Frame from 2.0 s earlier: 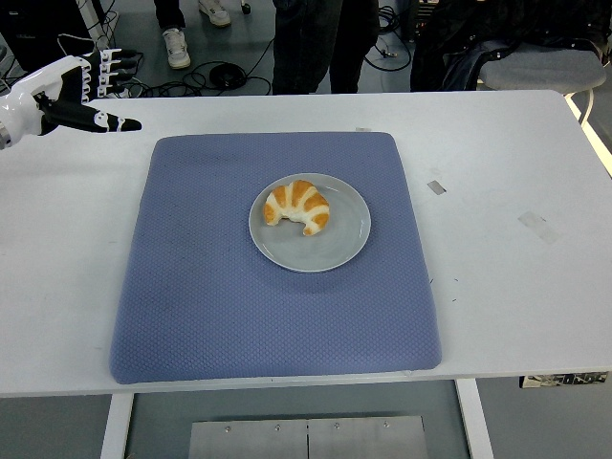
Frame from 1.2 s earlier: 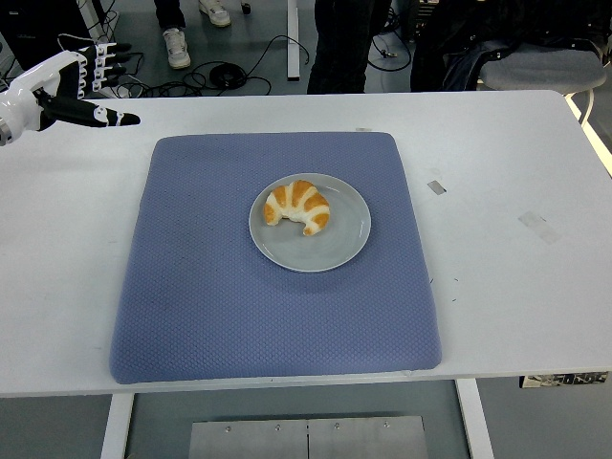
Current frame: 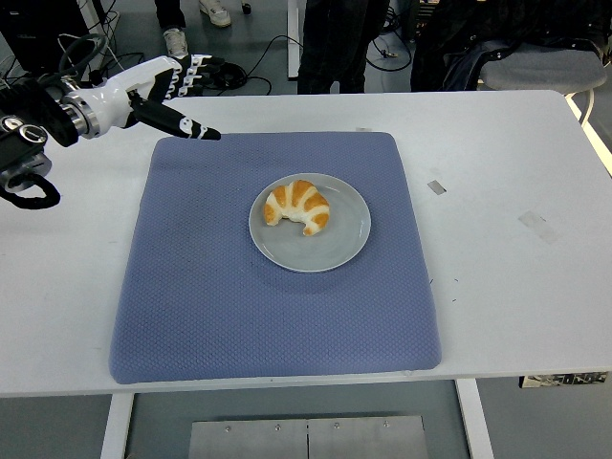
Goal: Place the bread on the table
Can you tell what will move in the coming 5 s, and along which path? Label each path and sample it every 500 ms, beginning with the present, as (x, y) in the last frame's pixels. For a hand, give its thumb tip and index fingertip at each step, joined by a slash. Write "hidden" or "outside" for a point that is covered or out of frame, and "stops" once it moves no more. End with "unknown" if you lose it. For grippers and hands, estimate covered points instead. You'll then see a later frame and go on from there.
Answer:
black and white five-fingered robot hand: (220, 136)/(224, 61) (285, 149)/(300, 73) (289, 182)/(315, 109) (285, 202)/(315, 132) (283, 214)/(313, 147) (282, 216)/(310, 157) (284, 226)/(314, 171) (286, 229)/(315, 181) (285, 221)/(311, 183) (287, 217)/(314, 183) (291, 220)/(318, 185)

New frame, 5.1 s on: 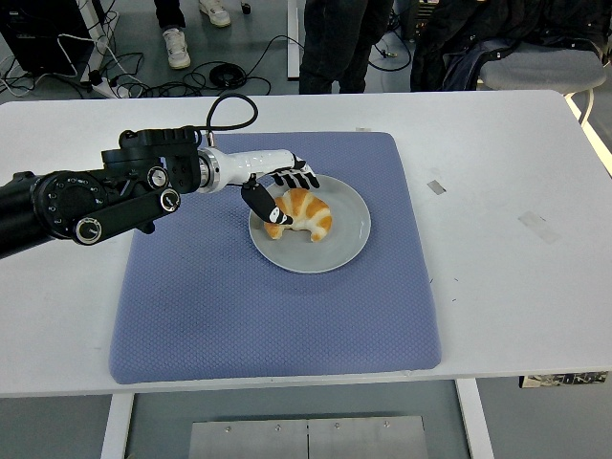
orange-striped croissant bread: (298, 213) (295, 216) (293, 217) (275, 196) (230, 173) (187, 171) (188, 185) (193, 189) stops
black and white five-fingered robot hand: (293, 221)/(318, 186) (291, 220)/(314, 195) (292, 218)/(312, 199) (273, 197)/(291, 177) (228, 174)/(245, 153) (184, 172)/(201, 150) (186, 186)/(202, 166) (188, 193)/(206, 165) (182, 199)/(203, 146) (167, 167)/(180, 100) (148, 124)/(148, 57)

